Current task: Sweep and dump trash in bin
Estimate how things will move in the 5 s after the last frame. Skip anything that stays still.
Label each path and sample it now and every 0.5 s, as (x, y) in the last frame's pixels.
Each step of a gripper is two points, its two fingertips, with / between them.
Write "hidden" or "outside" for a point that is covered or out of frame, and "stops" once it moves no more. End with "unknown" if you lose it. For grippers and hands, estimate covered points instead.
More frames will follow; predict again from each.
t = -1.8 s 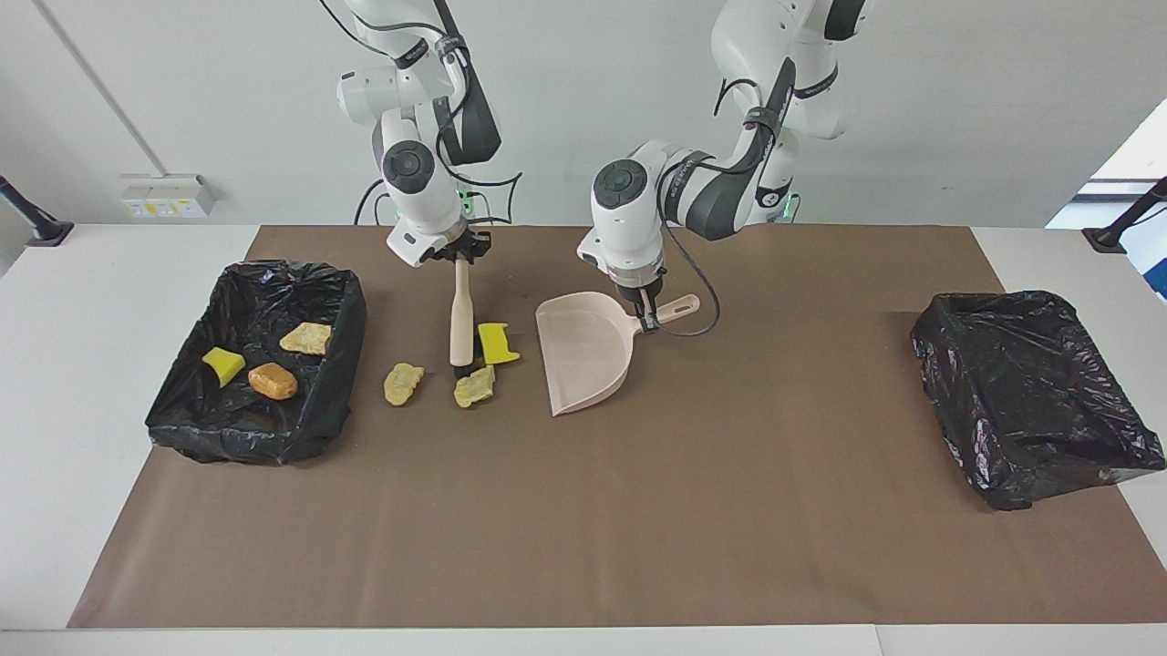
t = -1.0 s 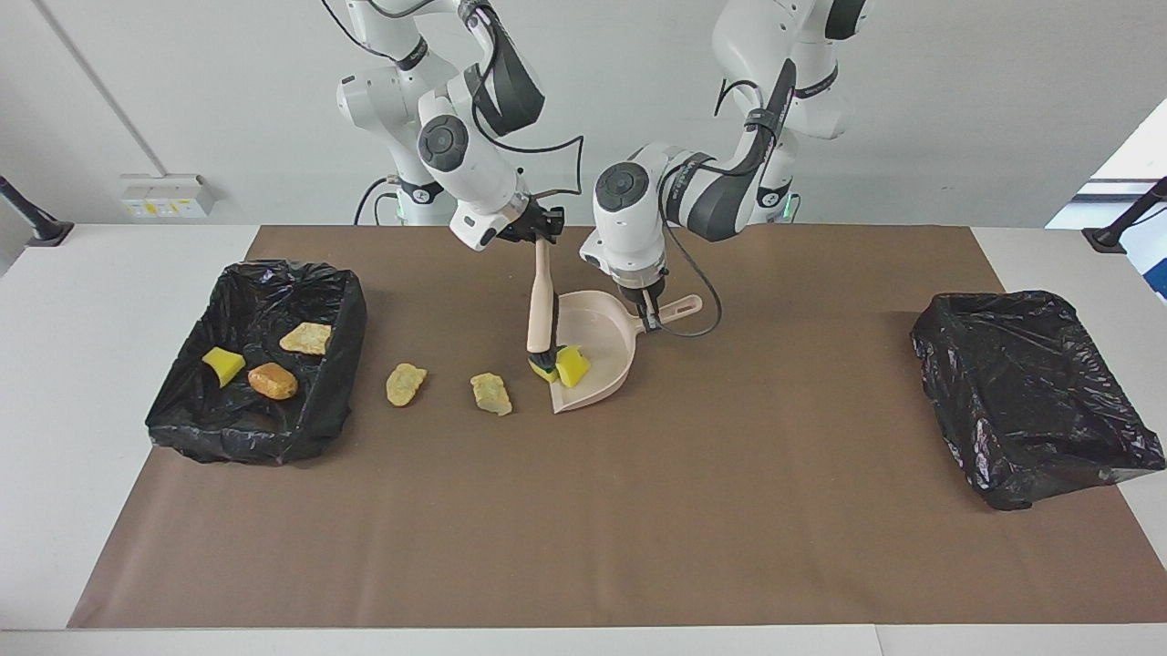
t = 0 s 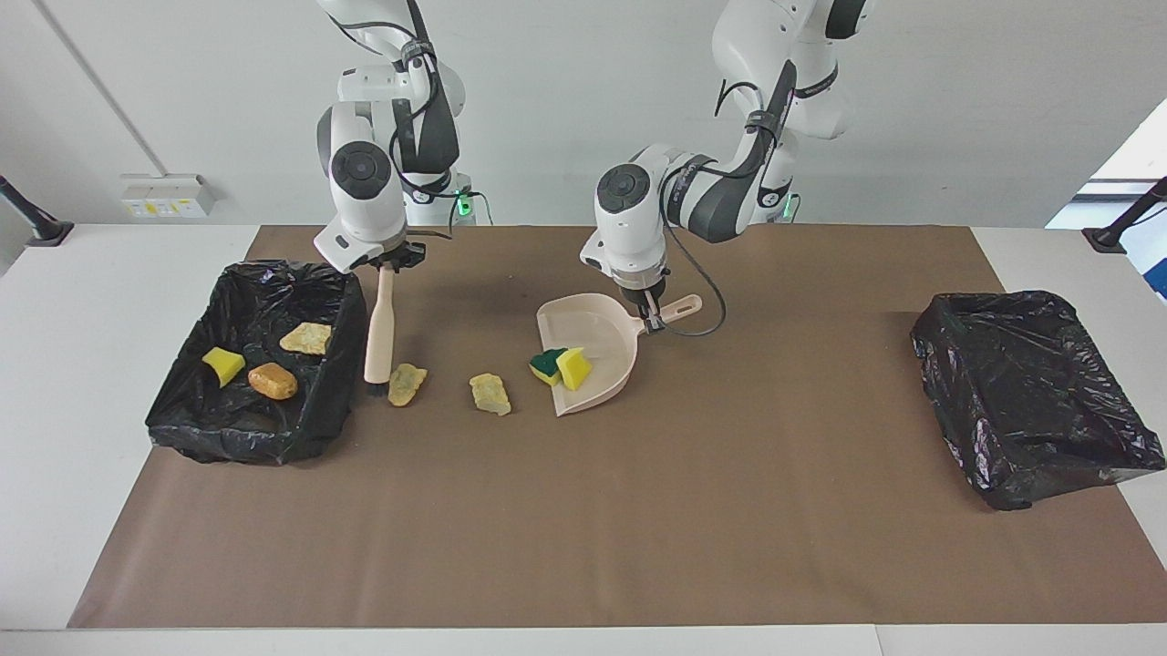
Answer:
beige hand brush: (381, 328) (394, 344) (415, 340) (472, 317) (417, 322) (387, 344) (440, 348) (519, 337) (565, 326) (539, 306) (534, 282)
beige dustpan: (594, 350) (594, 350) (595, 350) (596, 350) (602, 356) (611, 366) (613, 368) (613, 368) (613, 368) (623, 368) (669, 356)
pale bread piece: (407, 383) (405, 383) (404, 386) (406, 393) (414, 394) (413, 394) (468, 391) (542, 386) (587, 380) (606, 376) (648, 365)
striped croissant piece: (490, 394) (490, 394) (500, 394) (537, 395) (545, 395) (545, 395) (545, 395) (574, 395) (608, 398) (625, 399) (666, 390)
yellow-green sponge piece: (574, 368) (574, 368) (575, 368) (578, 366) (583, 371) (591, 379) (593, 381) (613, 371) (634, 366) (653, 372) (701, 365)
yellow-green sponge piece: (547, 366) (547, 366) (548, 365) (553, 361) (557, 362) (567, 370) (569, 372) (589, 368) (611, 364) (630, 364) (678, 353)
robot's left gripper: (648, 319)/(652, 332) (648, 319)/(652, 332) (649, 318)/(653, 331) (649, 318)/(654, 331) (658, 328)/(664, 341) (665, 335)/(672, 348) (665, 334)/(671, 347) (664, 334)/(671, 347) (664, 333)/(670, 346) (676, 340)/(680, 354) (720, 338)/(724, 352)
robot's right gripper: (382, 266)/(396, 267) (405, 288)/(419, 288) (504, 276)/(516, 275) (497, 255)/(510, 253) (385, 265)/(399, 265) (365, 284)/(380, 283) (429, 291)/(442, 289) (522, 286)/(534, 283) (577, 262)/(588, 260) (543, 246)/(555, 244) (525, 224)/(538, 224)

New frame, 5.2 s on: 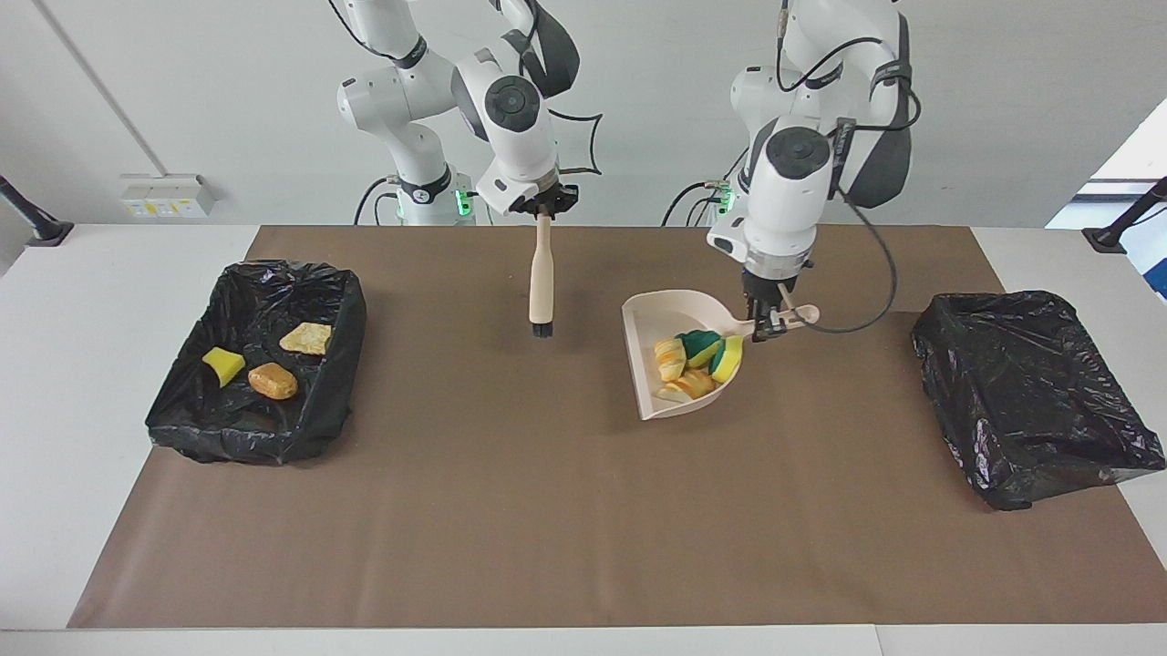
beige hand brush: (542, 273) (571, 272) stops
beige dustpan: (691, 350) (774, 339) (966, 328) (1045, 339) (1098, 322) (1123, 312) (1100, 320) (936, 379) (803, 419) (713, 432) (646, 433)
pale bread piece: (669, 359) (756, 346) (951, 332) (1029, 341) (1051, 337) (1033, 352) (1019, 363) stops
striped croissant piece: (687, 384) (778, 374) (978, 365) (1060, 372) (1083, 367) (1077, 383) (1072, 395) stops
yellow-green sponge piece: (724, 359) (818, 343) (1025, 334) (1105, 341) (1107, 334) (1079, 348) (1058, 359) stops
yellow-green sponge piece: (700, 346) (789, 334) (986, 321) (1063, 330) (1073, 316) (1026, 324) (990, 330) stops
robot's left gripper: (759, 324)/(764, 338) (908, 303)/(919, 318) (1061, 299)/(1074, 313) outside outside outside outside (988, 347)/(1000, 363) (821, 365)/(837, 376) (709, 362)/(726, 367) (638, 359)/(657, 361)
robot's right gripper: (538, 217)/(551, 217) (572, 218)/(584, 218) (572, 223)/(584, 223) (573, 226)/(585, 226) (574, 233)/(585, 233) (567, 236)/(589, 236) (559, 240)/(601, 241) (529, 250)/(575, 253) (476, 246)/(526, 251) (390, 252)/(447, 255) (323, 255)/(384, 257)

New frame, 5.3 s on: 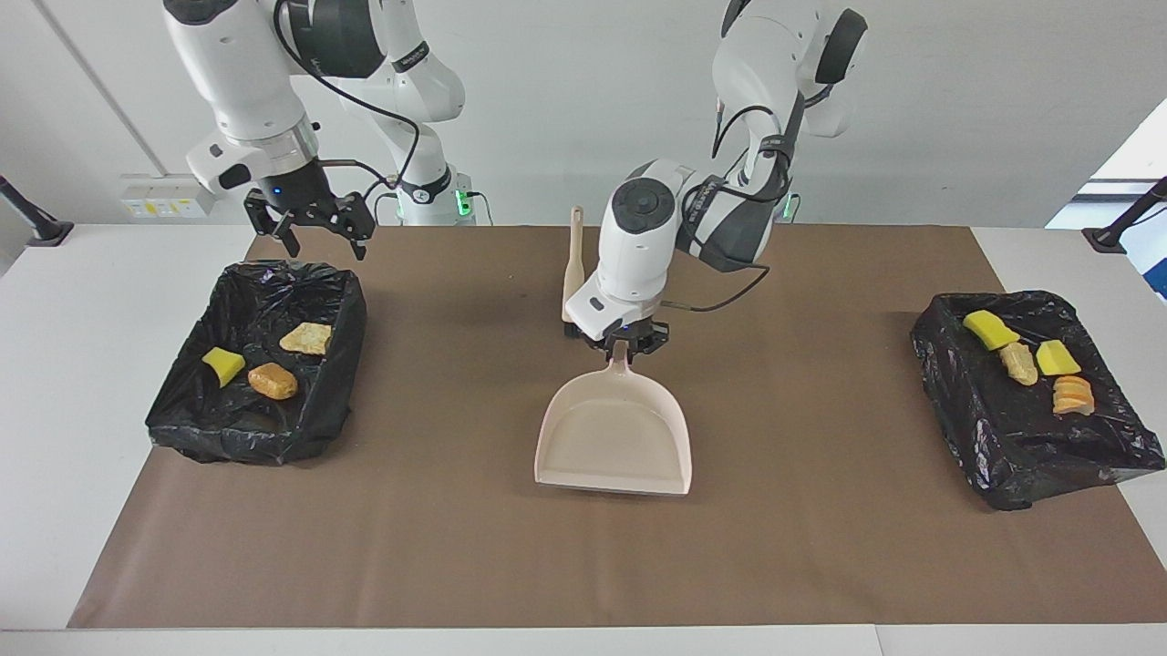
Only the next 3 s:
beige dustpan: (615, 428) (583, 433) (564, 432) stops
robot's left gripper: (604, 359)/(622, 360) (573, 370)/(590, 372) (560, 369)/(582, 371) (603, 343)/(657, 343) (760, 267)/(819, 269) (862, 194)/(928, 199) (877, 179)/(946, 185)
robot's right gripper: (296, 253)/(357, 256) (267, 257)/(330, 258) (266, 247)/(330, 246) (251, 203)/(318, 202) stops

